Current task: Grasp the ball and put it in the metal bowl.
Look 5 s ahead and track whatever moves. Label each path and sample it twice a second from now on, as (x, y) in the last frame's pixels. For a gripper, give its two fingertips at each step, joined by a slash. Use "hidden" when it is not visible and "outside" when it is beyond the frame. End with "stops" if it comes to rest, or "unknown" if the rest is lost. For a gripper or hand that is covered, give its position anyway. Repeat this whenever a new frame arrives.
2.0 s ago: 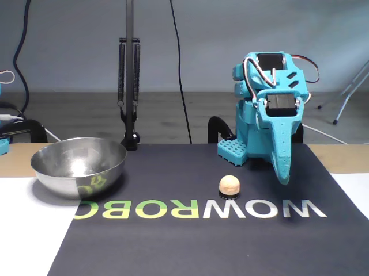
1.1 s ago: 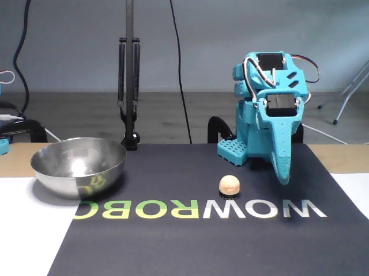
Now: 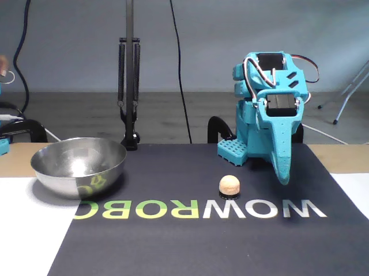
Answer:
gripper: (284, 180)/(284, 180) (284, 180)/(284, 180) (285, 180)/(285, 180) (282, 161)/(282, 161) (285, 110)/(285, 110) (283, 120)/(283, 120) (275, 138)/(275, 138) (275, 138)/(275, 138) (274, 138)/(274, 138) (270, 139)/(270, 139) (267, 147)/(267, 147)

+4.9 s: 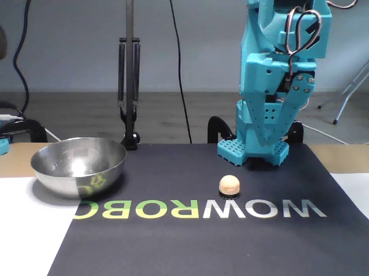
gripper: (267, 146)/(267, 146) (265, 147)/(266, 147) (262, 149)/(286, 150) (257, 159)/(283, 160) (251, 155)/(276, 157) (237, 152)/(261, 155) (223, 151)/(245, 155) (220, 150)/(242, 155) (219, 155)/(240, 160) (217, 163)/(238, 168) (217, 163)/(238, 168)

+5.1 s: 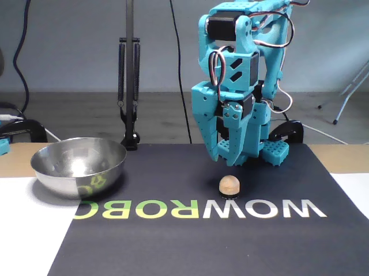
peach ball with black base: (229, 187) (229, 187) (229, 187) (229, 187) (229, 187) (225, 186) (225, 186) (225, 186) (226, 185) (226, 175) (220, 153)
gripper: (217, 163)/(239, 168) (217, 163)/(240, 168) (217, 162)/(251, 171) (217, 175)/(251, 184) (217, 181)/(251, 190) (217, 186)/(251, 195) (218, 187)/(252, 196) (217, 190)/(251, 199) (217, 190)/(249, 199) (217, 180)/(249, 188) (211, 156)/(243, 165)

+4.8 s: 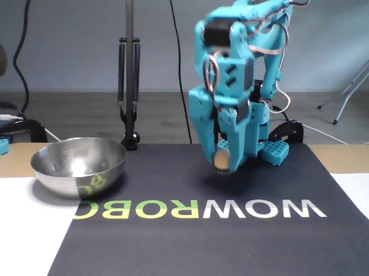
peach ball with black base: (224, 162) (214, 139) (202, 137) (168, 132) (134, 126) (107, 129) (94, 136) (85, 143) (79, 150) (76, 157) (74, 164)
gripper: (215, 167)/(247, 176) (204, 143)/(235, 151) (195, 140)/(221, 152) (152, 133)/(165, 145) (122, 126)/(124, 137) (102, 133)/(94, 145) (95, 138)/(71, 148) (80, 147)/(46, 151) (81, 151)/(48, 156) (81, 151)/(48, 156) (81, 150)/(38, 156)

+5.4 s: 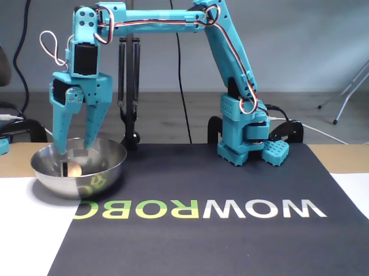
gripper: (81, 150)/(38, 156) (81, 150)/(38, 156) (81, 150)/(38, 156) (81, 149)/(81, 149) (98, 144)/(98, 144) (125, 143)/(125, 143) (171, 155)/(171, 155) (250, 159)/(250, 159) (301, 168)/(301, 168) (314, 184)/(314, 184) (307, 170)/(307, 170)

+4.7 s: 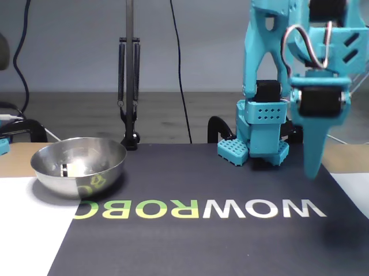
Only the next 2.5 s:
gripper: (313, 179)/(313, 179) (302, 166)/(302, 166) (297, 165)/(297, 165) (291, 176)/(291, 176) (286, 180)/(286, 180) (281, 180)/(281, 180)

